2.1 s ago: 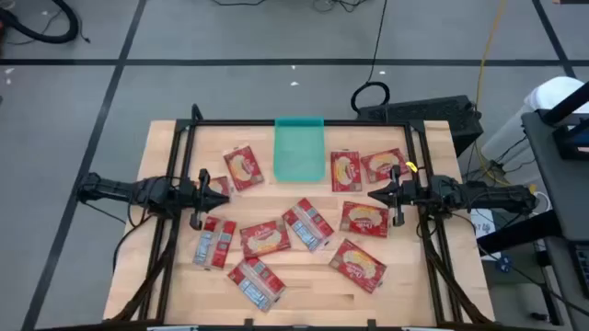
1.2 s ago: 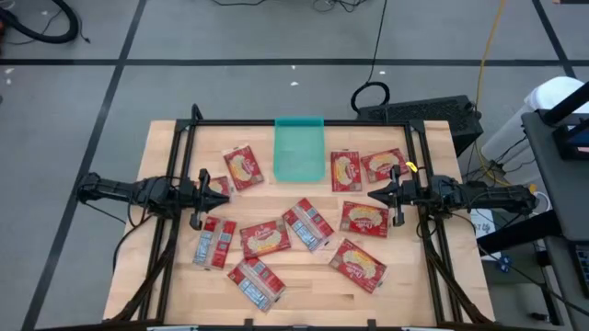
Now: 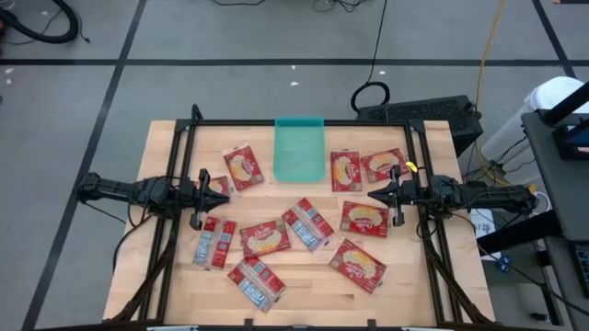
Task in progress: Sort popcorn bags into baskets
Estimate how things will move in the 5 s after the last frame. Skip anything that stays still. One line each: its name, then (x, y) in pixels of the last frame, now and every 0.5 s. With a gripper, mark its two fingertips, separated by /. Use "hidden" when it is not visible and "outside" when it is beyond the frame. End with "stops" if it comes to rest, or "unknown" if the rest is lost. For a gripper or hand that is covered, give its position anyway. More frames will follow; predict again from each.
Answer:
robot's left gripper: (229, 198)/(229, 200) (229, 198)/(229, 200) (229, 198)/(229, 200) (229, 198)/(229, 200) (229, 198)/(229, 200) (229, 198)/(229, 200) (225, 193)/(225, 196) (202, 168)/(202, 170) (219, 170)/(219, 172) (236, 184)/(237, 189) (239, 183)/(242, 194)
robot's right gripper: (367, 197)/(367, 197) (367, 197)/(367, 197) (367, 197)/(367, 197) (367, 197)/(367, 197) (367, 197)/(367, 197) (367, 197)/(367, 197) (367, 197)/(367, 197) (367, 196)/(367, 196) (367, 192)/(367, 192) (368, 184)/(368, 184) (367, 185)/(367, 185)

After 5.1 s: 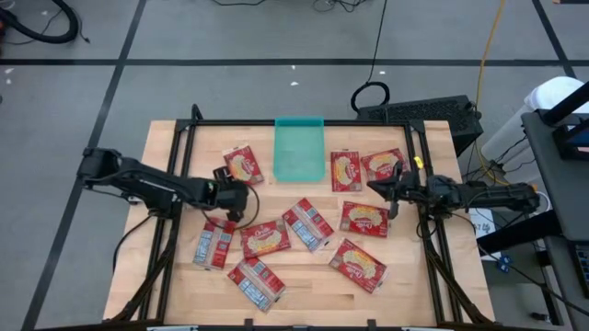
red popcorn bag: (243, 167) (244, 167) (247, 166) (255, 167) (262, 168) (264, 166) (267, 165) (287, 149) (292, 160) (297, 173) (297, 176)
robot's left gripper: (239, 184)/(242, 195) (243, 182)/(244, 187) (250, 174)/(250, 175) (245, 156)/(246, 156) (251, 156)/(251, 156) (257, 159)/(257, 159) (256, 156)/(257, 159) (249, 148)/(254, 156) (257, 161)/(261, 170) (270, 163)/(274, 182) (284, 169)/(285, 177)
robot's right gripper: (366, 186)/(366, 186) (364, 186)/(364, 186) (353, 181)/(353, 181) (306, 180)/(308, 177) (272, 177)/(276, 166) (274, 174)/(275, 170) (282, 169)/(282, 169) (301, 154)/(301, 154) (301, 164)/(301, 163) (303, 174)/(303, 174) (304, 178)/(304, 177)

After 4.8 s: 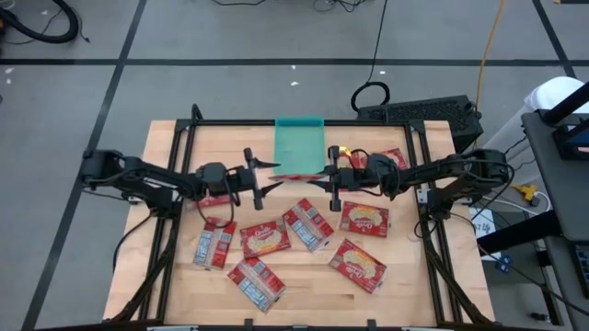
red popcorn bag: (296, 177) (290, 161) (280, 139) (279, 136) (282, 134) (290, 130) (294, 128) (295, 130) (298, 142) stops
robot's left gripper: (281, 165)/(284, 181) (278, 162)/(279, 164) (258, 136)/(259, 137) (257, 135)/(258, 136) (257, 134)/(259, 137) (249, 132)/(259, 143) (254, 139)/(264, 150) (260, 144)/(267, 153) (260, 143)/(267, 153) (270, 166)/(273, 175) (277, 193)/(277, 198)
robot's right gripper: (304, 178)/(304, 178) (305, 166)/(307, 162) (309, 158)/(317, 145) (281, 155)/(283, 144) (285, 141)/(285, 140) (301, 135)/(301, 135) (303, 129)/(303, 129) (305, 127)/(305, 126) (306, 130)/(307, 123) (310, 140)/(312, 133) (317, 180)/(319, 172)

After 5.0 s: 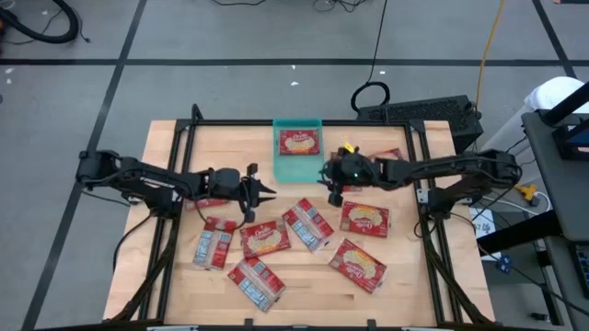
red popcorn bag: (208, 192) (208, 192) (208, 192) (208, 192) (208, 192) (208, 192) (208, 192) (208, 192) (211, 190) (229, 178) (259, 160)
robot's left gripper: (277, 193)/(277, 198) (279, 176)/(279, 178) (279, 172)/(279, 174) (278, 181)/(278, 183) (277, 177)/(277, 179) (250, 180)/(251, 183) (226, 170)/(235, 180) (223, 170)/(231, 178) (228, 178)/(230, 182) (241, 159)/(241, 159) (252, 132)/(252, 132)
robot's right gripper: (317, 180)/(319, 172) (323, 184)/(326, 177) (322, 189)/(325, 182) (320, 181)/(321, 179) (321, 176)/(322, 175) (317, 174)/(317, 172) (316, 175)/(316, 174) (316, 177)/(316, 176) (315, 179)/(315, 177) (312, 175)/(312, 174) (298, 171)/(301, 166)

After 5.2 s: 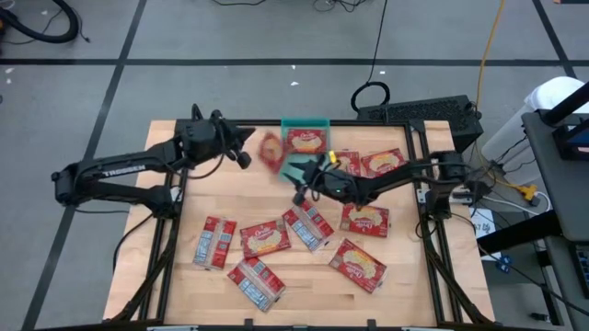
red popcorn bag: (271, 153) (251, 157) (239, 159) (237, 159) (236, 160) (240, 160) (244, 159) (240, 156) (236, 154) (248, 153) (254, 153)
robot's left gripper: (255, 129)/(255, 129) (243, 146)/(245, 148) (239, 168)/(245, 178) (222, 176)/(228, 182) (213, 175)/(220, 182) (212, 174)/(222, 183) (222, 174)/(222, 174) (228, 148)/(228, 148) (235, 133)/(235, 133) (246, 135)/(246, 135) (249, 135)/(249, 135)
robot's right gripper: (284, 172)/(289, 163) (273, 173)/(279, 162) (280, 179)/(285, 169) (280, 180)/(285, 169) (280, 181)/(284, 170) (279, 183)/(283, 172) (278, 183)/(282, 172) (275, 175)/(280, 165) (270, 174)/(274, 163) (269, 167)/(274, 154) (268, 166)/(270, 151)

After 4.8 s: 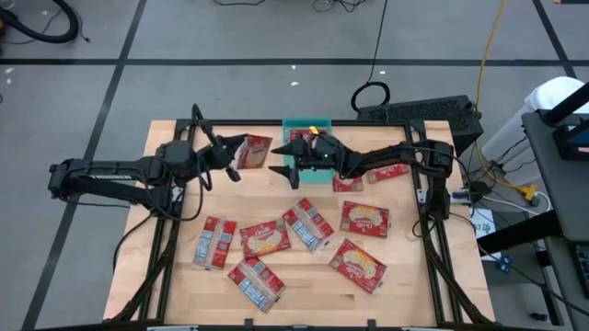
red popcorn bag: (254, 152) (254, 155) (255, 157) (255, 161) (255, 165) (259, 163) (265, 153) (300, 139) (305, 146) (308, 154) (310, 162)
robot's left gripper: (248, 134)/(248, 134) (249, 136)/(249, 136) (250, 137)/(250, 137) (251, 141)/(251, 141) (253, 146)/(253, 146) (257, 140)/(257, 140) (242, 124)/(247, 132) (237, 134)/(243, 142) (259, 155)/(263, 163) (270, 164)/(273, 173) (270, 164)/(273, 173)
robot's right gripper: (268, 167)/(271, 152) (268, 165)/(269, 149) (269, 163)/(268, 153) (272, 164)/(268, 150) (275, 169)/(270, 153) (272, 165)/(270, 160) (279, 157)/(279, 156) (313, 138)/(313, 137) (322, 147)/(322, 147) (320, 156)/(320, 155) (320, 162)/(320, 160)

